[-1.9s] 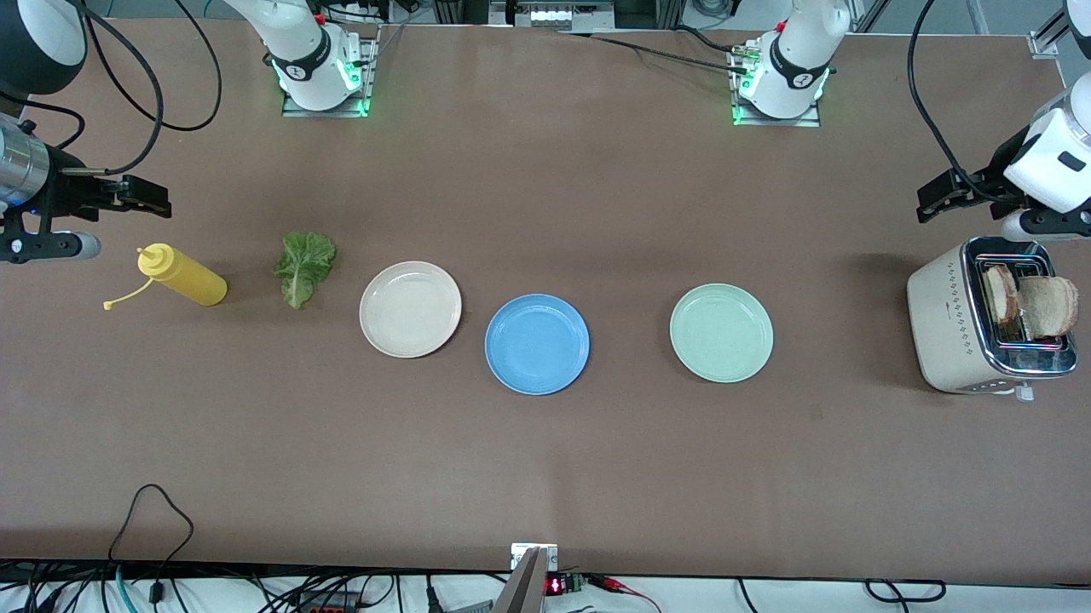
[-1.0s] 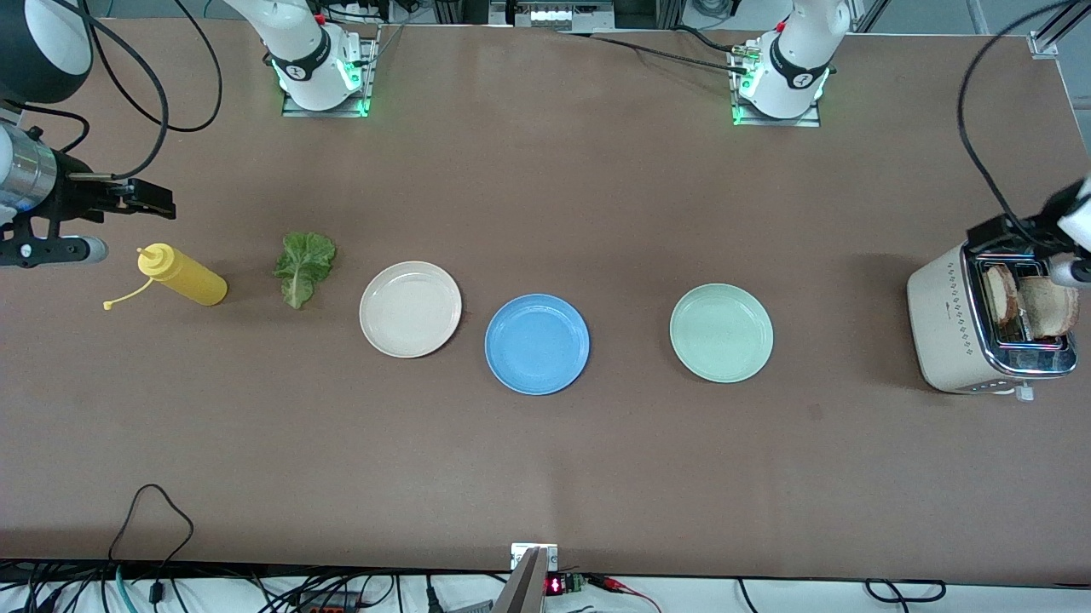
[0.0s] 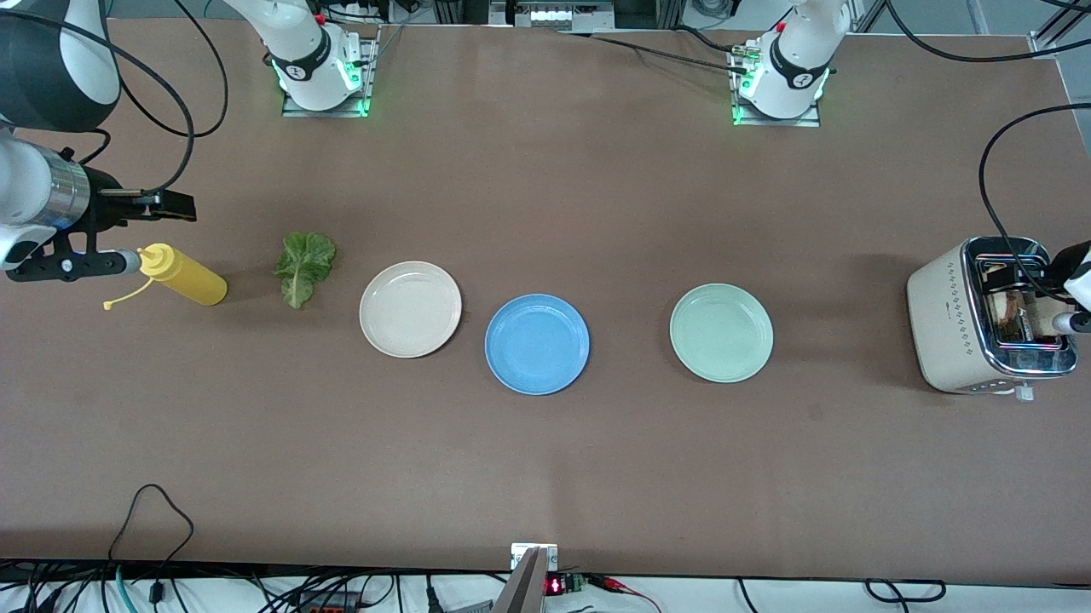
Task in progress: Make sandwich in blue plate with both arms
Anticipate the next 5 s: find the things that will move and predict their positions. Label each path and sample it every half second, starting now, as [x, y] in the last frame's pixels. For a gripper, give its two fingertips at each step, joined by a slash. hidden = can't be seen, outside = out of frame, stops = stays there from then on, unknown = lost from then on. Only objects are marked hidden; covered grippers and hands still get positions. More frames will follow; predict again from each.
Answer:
bread slice: [996, 298] [996, 298] [1003, 293] [1014, 266] [845, 271] [692, 311] [593, 324] [539, 333] [539, 338] stops
robot's left gripper: [986, 290]/[1035, 292] [982, 296]/[1016, 297] [1009, 290]/[1015, 291] [1037, 254]/[1043, 255] [855, 262]/[860, 264] [697, 304]/[700, 305] [589, 324]/[593, 324] [540, 321]/[543, 321] [531, 320]/[536, 320] [526, 337]/[554, 336] [572, 355]/[609, 353]
robot's right gripper: [127, 220]/[190, 215] [129, 219]/[192, 215] [129, 219]/[193, 214] [131, 219]/[194, 214] [131, 219]/[194, 215] [130, 219]/[194, 215] [157, 246]/[215, 240] [214, 286]/[265, 281] [254, 297]/[299, 292] [268, 297]/[309, 292] [290, 296]/[298, 295]

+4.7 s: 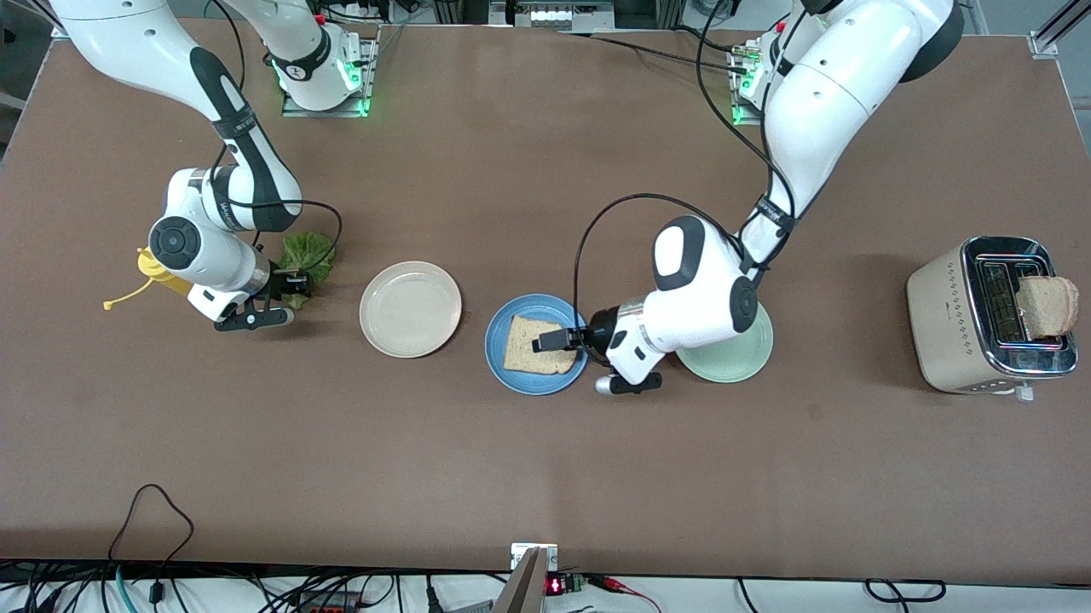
green lettuce leaf: [303, 267] [298, 266] [299, 266] [381, 267] [483, 283] [541, 331] stops
robot's left gripper: [534, 346]/[570, 344] [622, 361]/[663, 361] [804, 376]/[860, 375] [919, 300]/[986, 297] [905, 250]/[972, 249] [908, 237]/[975, 238] stops
robot's right gripper: [277, 297]/[305, 293] [293, 296]/[296, 295] [276, 301]/[278, 301] [343, 301]/[345, 302] [447, 304]/[448, 305] [500, 341]/[501, 343] [516, 330]/[520, 341] [505, 318]/[520, 358] [434, 307]/[467, 343] [326, 255]/[369, 277] [191, 213]/[240, 216]

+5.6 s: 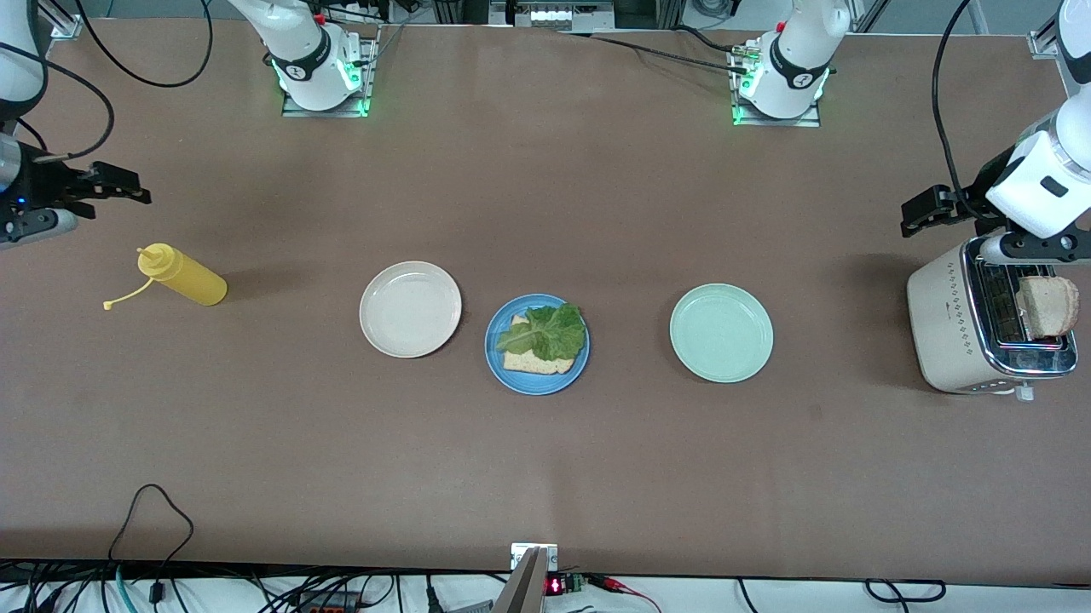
yellow squeeze bottle: [184, 274] [184, 274] [184, 274] [184, 274] [184, 274] [184, 274] [188, 278] [197, 294] [218, 314] [263, 319] [350, 308]
robot's left gripper: [905, 231]/[973, 230] [905, 231]/[973, 230] [904, 231]/[972, 230] [904, 231]/[971, 230] [903, 231]/[971, 231] [903, 231]/[971, 231] [905, 231]/[973, 231] [911, 232]/[978, 230] [998, 264]/[1061, 258] [1063, 298]/outside [1068, 290]/outside
robot's right gripper: [92, 213]/[144, 199] [58, 235]/[105, 203] [74, 248]/[110, 211] [123, 277]/[153, 240] [156, 292]/[183, 255] [176, 303]/[201, 265] [194, 310]/[218, 272] [213, 314]/[229, 287] [228, 337]/[242, 312] [254, 335]/[268, 308] [322, 315]/[340, 289]

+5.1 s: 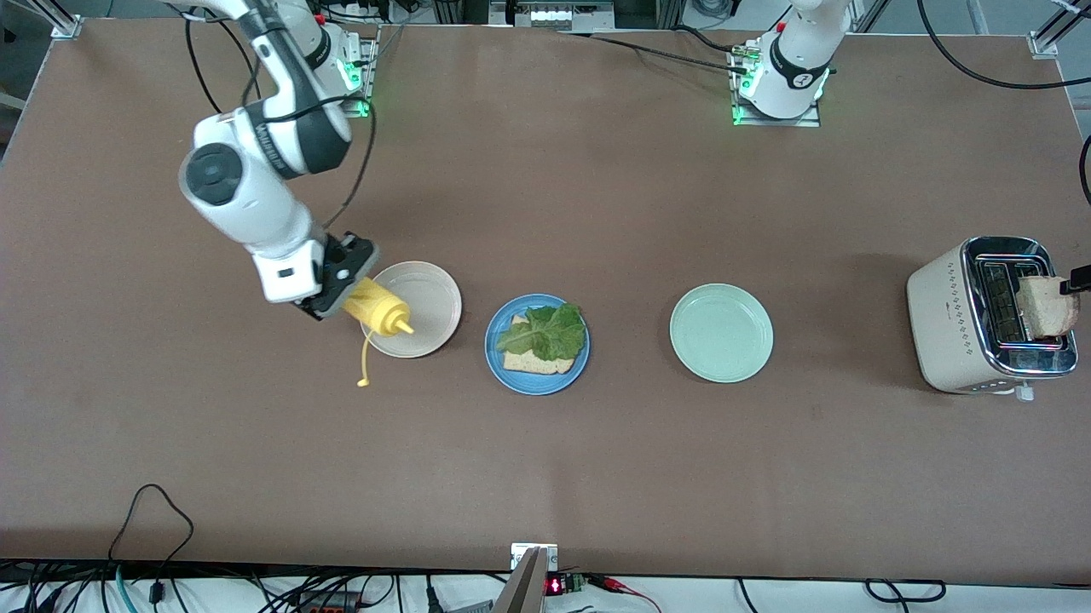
bread slice: [1043, 306] [1043, 306] [1043, 306] [1043, 306] [1052, 308] [1055, 278] [855, 299] [682, 313] [571, 326] [525, 335] [526, 337]
yellow squeeze bottle: [373, 305] [435, 291] [466, 289] [472, 295] [397, 318] [280, 294] [196, 262] [180, 254] [177, 258] [182, 267] [188, 264]
robot's left gripper: [1064, 289]/outside [1050, 290]/[1089, 298] [1038, 293]/[1072, 299] [1037, 295]/[1054, 298] [1062, 299]/[1068, 301] outside [868, 283]/[873, 286] [666, 299]/[671, 301] [557, 317]/[561, 318] [528, 322]/[533, 322] [530, 323]/[535, 324]
robot's right gripper: [341, 308]/[360, 283] [392, 293]/[408, 270] [427, 297]/[439, 273] [430, 302]/[441, 279] [352, 327]/[366, 301] [266, 316]/[274, 285] [205, 292]/[209, 262] [209, 277]/[214, 251] [208, 284]/[214, 259] [214, 290]/[219, 266] [211, 292]/[219, 255]

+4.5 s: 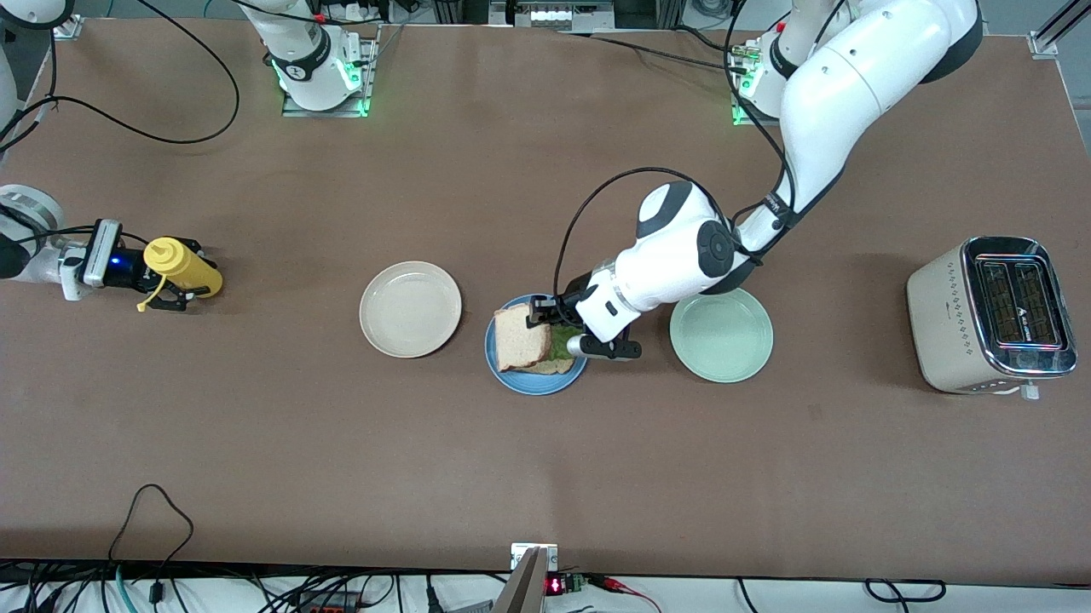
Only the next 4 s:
bread slice: [523, 335] [527, 338] [542, 346] [549, 349] stops
robot's left gripper: [527, 322]/[531, 322] [532, 324]/[536, 324] [542, 327]/[563, 329] [545, 319]/[582, 322] [572, 290]/[617, 297] [711, 306]/[765, 306] [816, 319]/[878, 319] [929, 274]/[995, 271] [928, 222]/[996, 220]
robot's right gripper: [214, 290]/[219, 265] [210, 292]/[218, 254] [192, 290]/[204, 249] [134, 281]/[144, 237] [46, 258]/[57, 203] [32, 226]/[63, 165] [130, 200]/[193, 165] [119, 216]/[183, 197] [104, 213]/[169, 196]

